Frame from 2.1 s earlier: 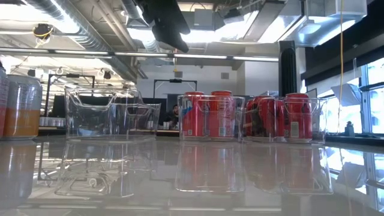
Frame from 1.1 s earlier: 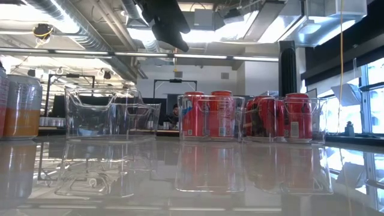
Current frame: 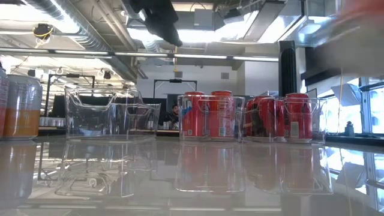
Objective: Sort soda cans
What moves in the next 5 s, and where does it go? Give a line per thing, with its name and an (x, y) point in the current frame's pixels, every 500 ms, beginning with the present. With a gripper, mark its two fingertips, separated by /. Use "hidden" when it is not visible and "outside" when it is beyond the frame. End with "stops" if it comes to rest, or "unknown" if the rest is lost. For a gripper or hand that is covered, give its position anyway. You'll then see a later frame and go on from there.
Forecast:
red Fanta can: (363, 27) (310, 90) (305, 108) (299, 111) (294, 113) (294, 113) (294, 113) (295, 113) (277, 86) (248, 55) (229, 74)
robot's left gripper: (180, 45)/(176, 24) (171, 81)/(166, 67) (162, 91)/(159, 80) (163, 91)/(160, 81) (162, 91)/(159, 81) (162, 91)/(160, 80) (162, 91)/(160, 80) (162, 91)/(162, 80) (169, 89)/(171, 78) (166, 78)/(165, 66) (154, 63)/(156, 52)
robot's right gripper: outside (316, 74)/(312, 80) (310, 96)/(308, 100) (293, 100)/(293, 105) (292, 72)/(290, 78) (314, 73)/(309, 77) (283, 72)/(283, 83) (289, 92)/(287, 101) (283, 90)/(284, 97) (242, 31)/(248, 36) (222, 61)/(231, 65)

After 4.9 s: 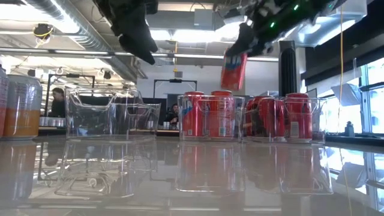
red Fanta can: (234, 69) (222, 93) (220, 111) (220, 113) hidden hidden hidden hidden hidden hidden hidden
robot's left gripper: (154, 63)/(156, 52) (153, 64)/(156, 54) (152, 64)/(156, 54) (152, 64)/(156, 54) (152, 64)/(155, 53) (122, 63)/(126, 52) (54, 58)/(59, 55) (29, 74)/(31, 72) (28, 89)/(27, 86) (26, 92)/(17, 87) (22, 94)/(11, 92)
robot's right gripper: (227, 55)/(235, 58) (215, 86)/(223, 88) (211, 98)/(220, 99) (209, 97)/(220, 98) (219, 57)/(227, 62) (218, 48)/(222, 59) (212, 60)/(216, 69) (210, 65)/(214, 74) (209, 65)/(214, 74) (207, 71)/(212, 79) (206, 69)/(211, 78)

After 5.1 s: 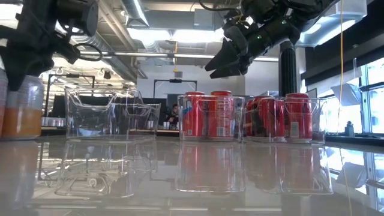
white and orange can: (23, 107) (53, 67) (99, 37) (129, 27) (145, 26) (146, 52) (144, 84) (148, 102) (150, 116) stops
clear plastic bin: (110, 115) (120, 116) (127, 116) stops
robot's left gripper: (24, 93)/(14, 91) (51, 58)/(48, 50) (88, 37)/(88, 22) (129, 29)/(130, 15) (148, 18)/(149, 2) (148, 36)/(153, 27) (142, 73)/(152, 69) (144, 94)/(155, 93) (147, 106)/(158, 105) (144, 98)/(158, 98) (142, 56)/(153, 50)
robot's right gripper: (206, 69)/(211, 77) (201, 58)/(206, 68) (187, 38)/(188, 47) (168, 25)/(168, 26) (162, 42)/(162, 42) (168, 49)/(168, 50) (167, 55)/(167, 56) (167, 57)/(167, 57) (167, 58)/(167, 58) (166, 56)/(168, 60) (161, 31)/(169, 38)

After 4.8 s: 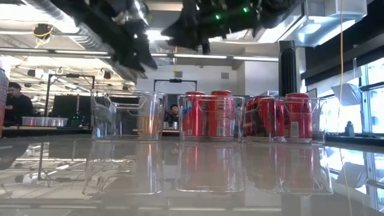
white and orange can: hidden hidden hidden hidden hidden hidden hidden hidden (383, 114) (310, 56) (240, 39)
robot's left gripper: (145, 74)/(157, 71) (139, 51)/(149, 45) (139, 53)/(148, 46) (139, 53)/(149, 44) (139, 53)/(149, 44) (139, 55)/(148, 46) (140, 53)/(149, 44) (139, 54)/(149, 44) (139, 54)/(149, 44) (145, 52)/(152, 38) (159, 40)/(164, 17)
robot's right gripper: (162, 36)/(169, 44) (160, 24)/(168, 32) (204, 5)/(208, 11) (339, 39)/(323, 53) outside/(373, 47) outside outside outside outside (321, 37)/(308, 50) (241, 20)/(239, 35)

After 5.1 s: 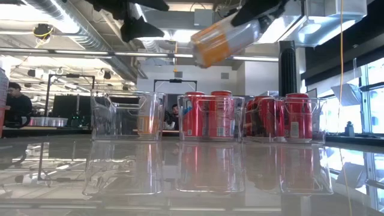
white and orange can: (227, 38) (212, 35) (198, 34) (186, 44) (171, 69) (158, 98) (151, 115) stops
robot's left gripper: (164, 36)/(168, 12) (173, 31)/(174, 25) (176, 42)/(176, 41) (164, 49)/(164, 49) (140, 23)/(140, 23) (141, 29)/(141, 28) (141, 29)/(141, 29) (142, 27)/(142, 27) (144, 19)/(147, 12) outside outside
robot's right gripper: (233, 25)/(232, 38) (212, 25)/(211, 35) (195, 3)/(196, 17) (178, 14)/(183, 25) (163, 42)/(172, 49) (140, 74)/(150, 77) (138, 95)/(148, 97) (138, 94)/(151, 97) (147, 45)/(158, 54) (152, 53)/(161, 63) (159, 56)/(164, 66)

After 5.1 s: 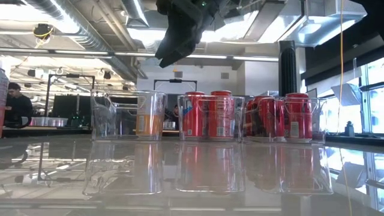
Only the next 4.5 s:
white and pink can: (1, 103) (1, 103) (1, 103) (1, 103) (1, 103) (1, 103) (10, 90) (32, 56) (102, 47) (115, 84)
robot's left gripper: outside (65, 44)/(64, 25) (21, 55)/(9, 39) outside outside outside outside (24, 50)/(17, 39) (96, 35)/(102, 28) (115, 71)/(120, 72)
robot's right gripper: (160, 57)/(164, 67) (162, 59)/(166, 69) (165, 67)/(167, 75) (173, 90)/(175, 95) (169, 88)/(172, 93) (170, 89)/(173, 94) (180, 95)/(181, 99) (182, 96)/(183, 100) (172, 90)/(174, 95) (162, 84)/(166, 89)

